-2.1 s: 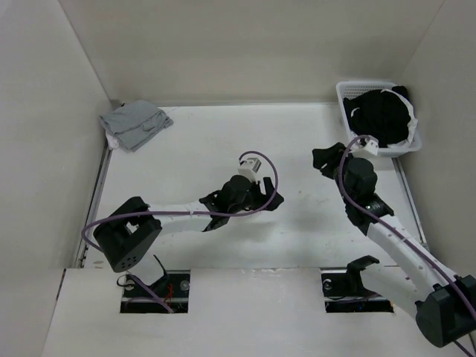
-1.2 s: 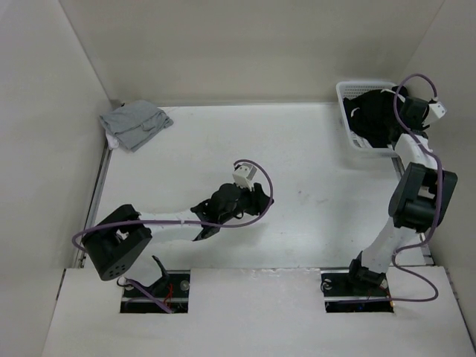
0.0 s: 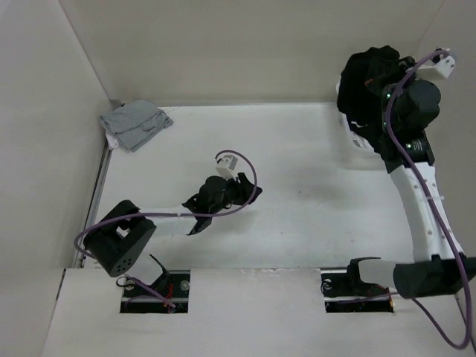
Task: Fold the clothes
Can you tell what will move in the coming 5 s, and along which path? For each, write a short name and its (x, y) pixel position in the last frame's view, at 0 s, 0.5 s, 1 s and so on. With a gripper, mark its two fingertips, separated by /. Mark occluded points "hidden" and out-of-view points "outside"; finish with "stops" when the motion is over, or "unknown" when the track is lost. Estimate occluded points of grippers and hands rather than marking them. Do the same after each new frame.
black tank top: (366, 91) (255, 191) (259, 195) (255, 194) (254, 192) (258, 189) (256, 182) (241, 173) (243, 173) (245, 172) (250, 171)
robot's left gripper: (252, 188)/(261, 188) (201, 180)/(212, 174) (228, 189)/(244, 189) (246, 184)/(258, 187) (244, 172)/(247, 173) (171, 149)/(174, 149) (171, 171)/(174, 170) (161, 184)/(167, 175) (191, 202)/(197, 200) (191, 206)/(199, 204) (225, 220)/(233, 222)
robot's right gripper: (374, 56)/(374, 56) (263, 195)/(272, 194) (292, 193)/(305, 197) (291, 202)/(303, 207) (294, 189)/(294, 189) (335, 126)/(335, 126) (310, 93)/(310, 93) (266, 139)/(267, 140) (235, 218)/(245, 218) (233, 221)/(233, 221) (268, 222)/(268, 222)

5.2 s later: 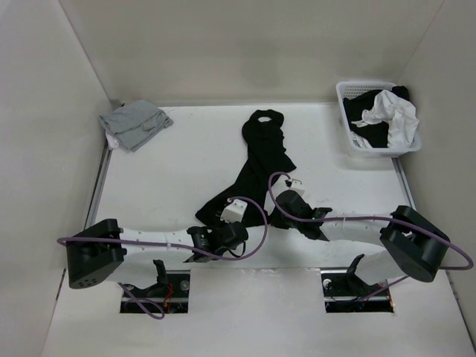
black tank top: (253, 171) (253, 171) (259, 171) (247, 167) (240, 178) (239, 156) (238, 131) (231, 171) (230, 166) (230, 161) (230, 157)
robot's left gripper: (226, 229)/(235, 233) (227, 229)/(232, 231) (220, 178)/(223, 179) (117, 110)/(119, 109) (151, 90)/(154, 88) (137, 44)/(140, 42) (143, 85)/(145, 83) (159, 187)/(161, 186) (159, 180)/(161, 178) (169, 124)/(171, 122) (172, 157)/(178, 150)
robot's right gripper: (268, 218)/(268, 218) (269, 218)/(269, 218) (281, 200)/(281, 200) (389, 115)/(389, 115) (327, 69)/(327, 69) (317, 15)/(317, 15) (320, 83)/(320, 83) (289, 221)/(289, 221) (293, 197)/(293, 197) (291, 124)/(291, 124) (287, 141)/(288, 142)

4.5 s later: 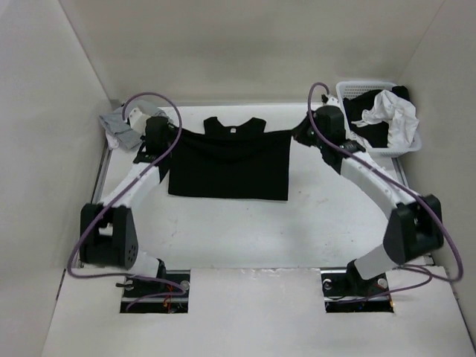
black tank top: (230, 161) (230, 157) (231, 155) (231, 155) (231, 155) (231, 155) (232, 175) (227, 211) (226, 215) (229, 200) (232, 186)
robot's left gripper: (169, 130)/(170, 127) (169, 146)/(176, 139) (164, 190)/(170, 181) (170, 188)/(173, 184) (170, 186)/(171, 184) (170, 184)/(171, 182) (156, 157)/(157, 156) (138, 160)/(139, 159) (171, 162)/(172, 160) (173, 140)/(174, 138) (168, 174)/(169, 172)
robot's right gripper: (292, 130)/(292, 130) (286, 132)/(290, 134) (284, 181)/(287, 182) (287, 184)/(296, 189) (286, 185)/(292, 189) (284, 187)/(284, 187) (293, 174)/(293, 174) (321, 183)/(321, 183) (293, 167)/(293, 167) (289, 139)/(289, 139) (296, 182)/(296, 182)

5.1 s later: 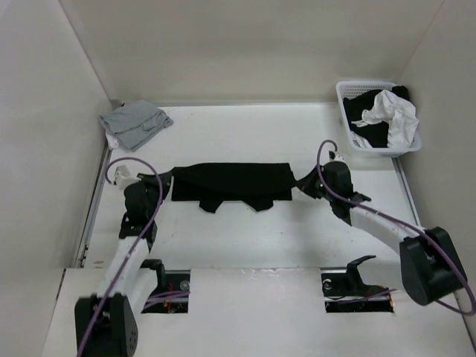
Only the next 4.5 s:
black tank top: (232, 183) (233, 187) (234, 191) (237, 194) (252, 195) stops
robot's left gripper: (168, 174)/(169, 172) (165, 205)/(167, 199) (182, 192)/(186, 188) (198, 184)/(202, 181) (205, 182)/(209, 179) (192, 181)/(196, 177) (208, 188)/(215, 185) (187, 186)/(198, 180) (187, 193)/(199, 186) (191, 193)/(203, 187)
robot's right gripper: (296, 182)/(296, 182) (293, 205)/(300, 209) (283, 189)/(288, 192) (294, 191)/(294, 191) (284, 175)/(284, 175) (216, 183)/(225, 184) (259, 186)/(259, 186) (315, 171)/(326, 179) (313, 176)/(324, 184) (313, 175)/(324, 183)

